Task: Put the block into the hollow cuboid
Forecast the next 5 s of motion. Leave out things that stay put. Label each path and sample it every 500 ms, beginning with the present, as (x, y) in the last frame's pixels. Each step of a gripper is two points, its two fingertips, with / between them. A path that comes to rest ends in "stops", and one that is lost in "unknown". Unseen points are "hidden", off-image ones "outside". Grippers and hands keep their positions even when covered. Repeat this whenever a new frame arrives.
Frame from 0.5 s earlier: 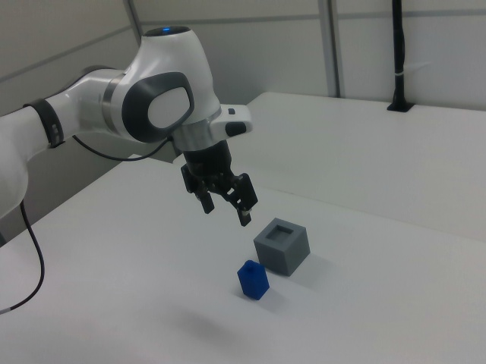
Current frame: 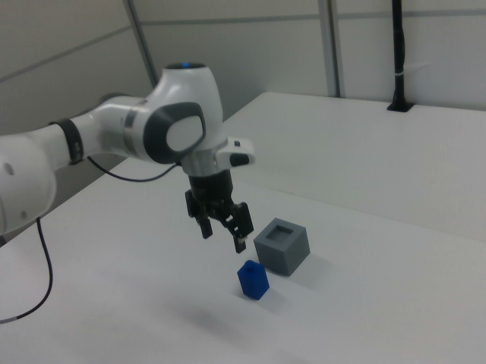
blue block: (253, 280) (253, 280) (253, 280) (256, 262) (260, 239) (264, 217) (269, 220) (275, 223) stops
gripper: (241, 250)/(211, 237) (257, 273)/(225, 264) (266, 277)/(234, 269) (263, 279)/(244, 273) (251, 249)/(233, 244) (270, 215)/(253, 209) (284, 217)/(268, 211) (285, 223)/(269, 217) (285, 223)/(268, 217) (279, 225)/(263, 220) (279, 225)/(262, 219)

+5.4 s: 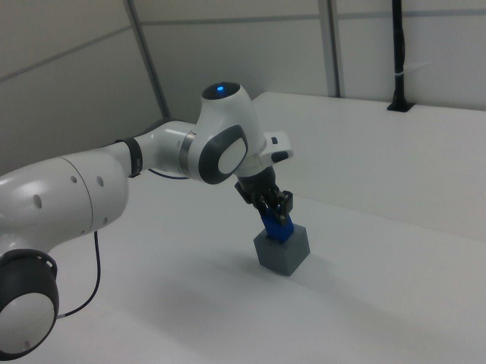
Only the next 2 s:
gripper: (284, 223)/(267, 217) (282, 222)/(266, 217) (280, 222)/(264, 217) (278, 229)/(262, 223) (278, 226)/(250, 215)

